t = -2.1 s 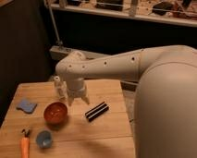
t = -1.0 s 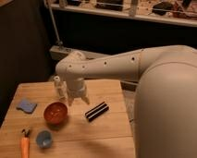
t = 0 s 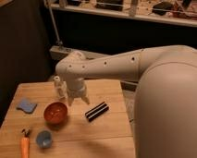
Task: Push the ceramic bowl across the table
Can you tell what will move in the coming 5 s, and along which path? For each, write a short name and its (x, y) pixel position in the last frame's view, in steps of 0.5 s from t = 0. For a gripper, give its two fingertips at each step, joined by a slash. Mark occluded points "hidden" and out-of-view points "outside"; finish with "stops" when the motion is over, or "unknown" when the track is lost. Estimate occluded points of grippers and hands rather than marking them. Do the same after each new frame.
robot's right gripper: (69, 105)/(88, 103) (69, 105)/(88, 103) (58, 105)/(77, 99) (44, 114)/(62, 103) (35, 121)/(51, 107) (32, 126)/(42, 109) (32, 120)/(38, 102) (33, 120)/(38, 103) (35, 123)/(36, 105) (36, 125)/(33, 109) (39, 126)/(35, 111)

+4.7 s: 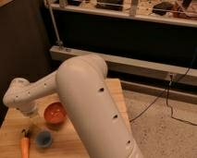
red ceramic bowl: (56, 113) (56, 113) (62, 115) (66, 115) (70, 115) (72, 115) (77, 115) (84, 117) (91, 121) (99, 128) (106, 135)
robot's right gripper: (37, 126)/(33, 110) (40, 127)/(38, 111) (49, 130)/(46, 114) (54, 129)/(51, 113) (59, 129)/(55, 113) (60, 128)/(58, 112) (64, 126)/(64, 109) (70, 127)/(72, 110) (76, 131)/(79, 114) (83, 138)/(88, 120) (89, 143)/(95, 125)

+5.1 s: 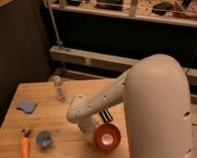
red ceramic bowl: (107, 137) (108, 137) (108, 137) (108, 137) (109, 137) (111, 138) (115, 138) (123, 139) (127, 138) (127, 134) (126, 131)
robot's right gripper: (88, 141)/(94, 123) (72, 132)/(76, 114) (63, 138)/(65, 119) (67, 145)/(70, 126) (73, 150)/(78, 131) (82, 155)/(89, 136) outside/(101, 140) outside/(110, 146) outside/(121, 156) outside/(131, 154) (113, 156)/(127, 141)

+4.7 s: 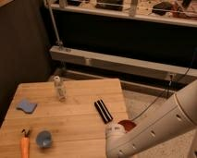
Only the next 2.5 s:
red ceramic bowl: (126, 132) (126, 130) (125, 128) stops
robot's right gripper: outside/(130, 146) (112, 156)/(126, 143) (105, 154)/(119, 139) stops

